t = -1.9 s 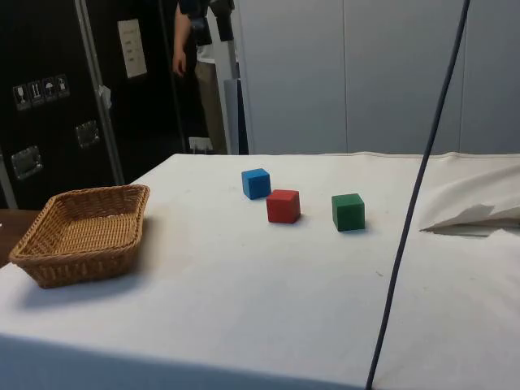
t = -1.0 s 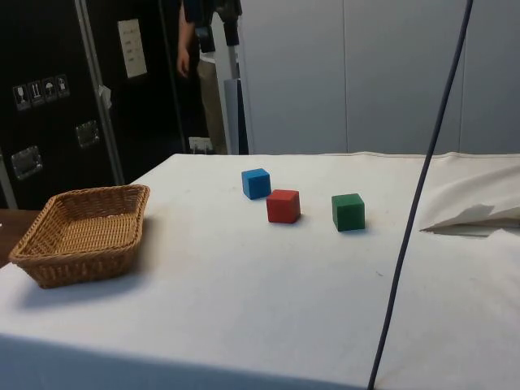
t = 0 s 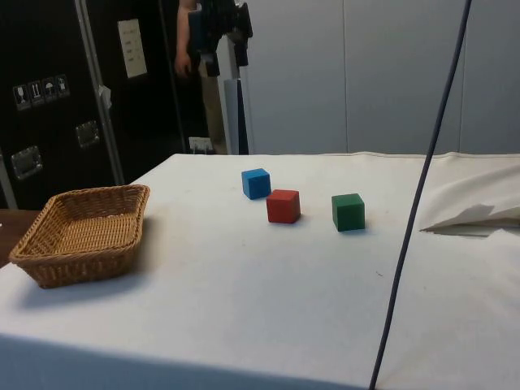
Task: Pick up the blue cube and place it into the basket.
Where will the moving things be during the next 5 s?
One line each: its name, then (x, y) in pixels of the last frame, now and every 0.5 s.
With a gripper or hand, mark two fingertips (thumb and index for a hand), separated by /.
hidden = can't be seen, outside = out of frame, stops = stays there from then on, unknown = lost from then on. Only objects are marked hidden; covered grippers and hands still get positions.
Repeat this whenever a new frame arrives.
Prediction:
black robot gripper: (213, 76)/(242, 65) (214, 89)/(245, 79) (214, 97)/(246, 86) (214, 103)/(249, 92) (214, 109)/(252, 97) (214, 119)/(253, 107) (214, 130)/(254, 119) (213, 140)/(254, 129) (223, 145)/(263, 136) (230, 155)/(271, 146) (236, 166)/(275, 156)

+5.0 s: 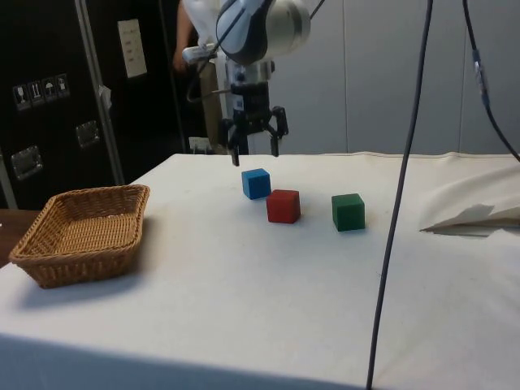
blue cube: (256, 184) (256, 184) (256, 183) (256, 182) (256, 181) (249, 160) (241, 136) (234, 115) (225, 94) (212, 86) (191, 79)
black robot gripper: (236, 166)/(275, 156) (235, 176)/(274, 165) (237, 181)/(273, 171) (240, 185)/(271, 174) (244, 188)/(269, 177) (237, 168)/(262, 157) (228, 144)/(254, 132) (220, 123)/(246, 110) (211, 102)/(238, 89) (198, 95)/(224, 81) (178, 88)/(203, 74)

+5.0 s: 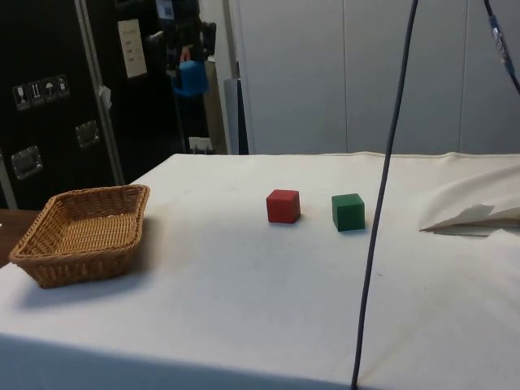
blue cube: (190, 79) (168, 81) (146, 83) (126, 88) (109, 94) (93, 111) (80, 148) (73, 168) (83, 186) (83, 213) (85, 232)
black robot gripper: (177, 88)/(201, 74) (155, 90)/(180, 76) (132, 93)/(157, 78) (113, 98)/(139, 82) (96, 105)/(122, 89) (79, 121)/(106, 104) (66, 159)/(95, 140) (58, 179)/(89, 160) (70, 198)/(98, 178) (69, 224)/(98, 203) (70, 238)/(100, 218)
person's hand: (191, 63)/(186, 70) (190, 64)/(185, 70) (189, 65)/(183, 71) (194, 65)/(191, 70) (183, 63)/(176, 67) (194, 65)/(189, 70) (185, 60)/(179, 65) (194, 64)/(190, 69) (185, 57)/(179, 62) (194, 64)/(190, 70) outside

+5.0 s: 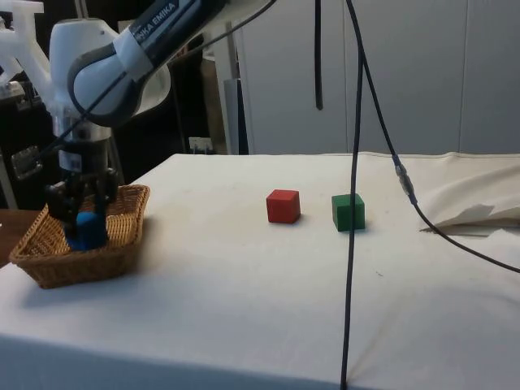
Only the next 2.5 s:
black robot gripper: (71, 238)/(100, 218) (63, 236)/(106, 218) (59, 211)/(101, 192) (58, 184)/(99, 168) (65, 161)/(102, 146) (71, 145)/(106, 131)

